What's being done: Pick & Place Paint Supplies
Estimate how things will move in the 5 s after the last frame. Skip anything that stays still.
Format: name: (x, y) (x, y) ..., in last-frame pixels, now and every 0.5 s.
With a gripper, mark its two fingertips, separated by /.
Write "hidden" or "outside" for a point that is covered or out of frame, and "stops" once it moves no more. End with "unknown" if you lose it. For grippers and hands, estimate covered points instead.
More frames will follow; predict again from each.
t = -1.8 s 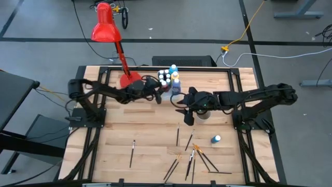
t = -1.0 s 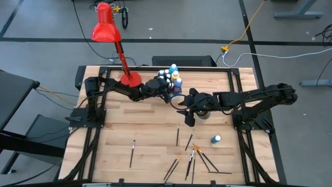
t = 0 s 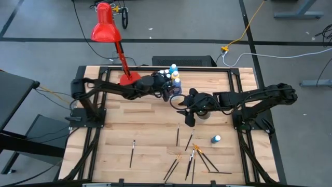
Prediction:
small blue paint bottle: (215, 139) (215, 139) (215, 139) (215, 139) (215, 139) (215, 140) (214, 140) (188, 137) (173, 105) (171, 102) (168, 96)
robot's left gripper: (172, 80)/(176, 86) (169, 92)/(170, 99) (169, 96)/(171, 103) (170, 92)/(172, 99) (170, 92)/(172, 99) (170, 92)/(172, 99) (170, 92)/(172, 99) (170, 92)/(172, 99) (171, 91)/(172, 98) (166, 89)/(168, 96) (154, 84)/(156, 92)
robot's right gripper: (177, 112)/(178, 105) (182, 128)/(181, 121) (200, 141)/(198, 135) (208, 136)/(207, 130) (214, 140)/(212, 134) (217, 142)/(215, 136) (216, 141)/(214, 137) (192, 138)/(190, 134) (177, 109)/(177, 105) (168, 103)/(169, 99) (168, 95)/(169, 91)

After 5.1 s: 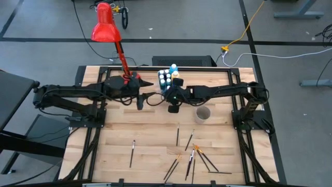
robot's right gripper: (167, 95)/(168, 92) (170, 96)/(170, 92) (170, 95)/(170, 92) (173, 94)/(173, 91) (173, 95)/(173, 90) (173, 94)/(173, 89) (176, 96)/(176, 91) (182, 92)/(182, 89) (182, 92)/(182, 92) (180, 92)/(180, 92) (176, 92)/(176, 92)

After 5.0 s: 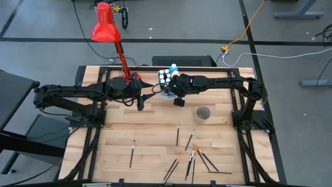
orange-tipped paintbrush: (207, 158) (207, 158) (207, 158) (207, 158) (207, 158) (207, 158) (207, 158) (207, 158) (206, 158) (200, 156) (198, 149)
robot's left gripper: (153, 86)/(155, 94) (153, 86)/(155, 94) (154, 86)/(156, 95) (155, 90)/(156, 97) (157, 91)/(159, 99) (160, 94)/(161, 101) (161, 92)/(163, 100) (163, 90)/(165, 97) stops
robot's right gripper: (176, 92)/(176, 92) (176, 93)/(176, 93) (176, 110)/(176, 110) (165, 123)/(165, 122) (174, 132)/(173, 129) (199, 141)/(200, 137) (200, 155)/(202, 152) (200, 155)/(202, 151) (202, 152)/(203, 148) (201, 148)/(201, 148) (196, 138)/(196, 138)

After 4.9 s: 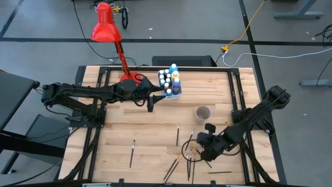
orange-tipped paintbrush: (199, 152) (192, 138) (190, 137) (192, 138) (192, 138) (192, 137) (194, 133) (200, 116) (200, 108) stops
robot's right gripper: (198, 142)/(198, 142) (193, 129)/(193, 129) (181, 139)/(181, 134) (182, 135)/(183, 128) (180, 137)/(181, 131) (181, 135)/(182, 130) (180, 134)/(180, 133) (193, 103)/(193, 102) (195, 97)/(195, 97) (192, 100)/(195, 95) (189, 104)/(191, 98)

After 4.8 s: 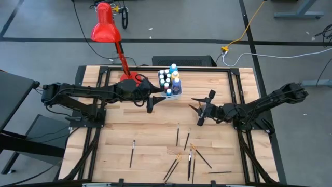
robot's left gripper: (164, 91)/(166, 98) (164, 88)/(166, 96) (157, 91)/(160, 97) (144, 107)/(150, 112) (144, 119)/(149, 123) (141, 127)/(147, 132) (129, 143)/(135, 146) (130, 142)/(137, 144) (132, 139)/(137, 141) (136, 139)/(136, 139) (137, 136)/(139, 137)

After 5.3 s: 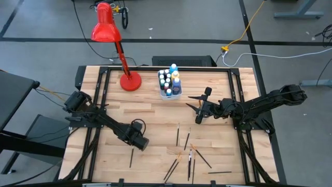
black paintbrush with silver ferrule: (132, 154) (132, 154) (130, 152) hidden (180, 106) (190, 104) (191, 100) (198, 105) (200, 108) (201, 111) (201, 111)
robot's left gripper: (134, 138)/(137, 140) (131, 142)/(135, 144) (137, 139)/(137, 139) (155, 118)/(155, 118) (185, 102)/(185, 102) (192, 103)/(192, 103) (192, 97)/(192, 97) (199, 103)/(199, 103) (206, 104)/(206, 105) (206, 106)/(206, 110) (174, 95)/(175, 99)
robot's right gripper: (186, 103)/(188, 97) (186, 103)/(188, 97) (186, 103)/(188, 97) (186, 102)/(188, 96) (206, 89)/(212, 85) (202, 104)/(206, 99) (206, 137)/(207, 129) (217, 161)/(213, 154) (216, 160)/(212, 153) (216, 160)/(212, 153) (209, 153)/(206, 146)

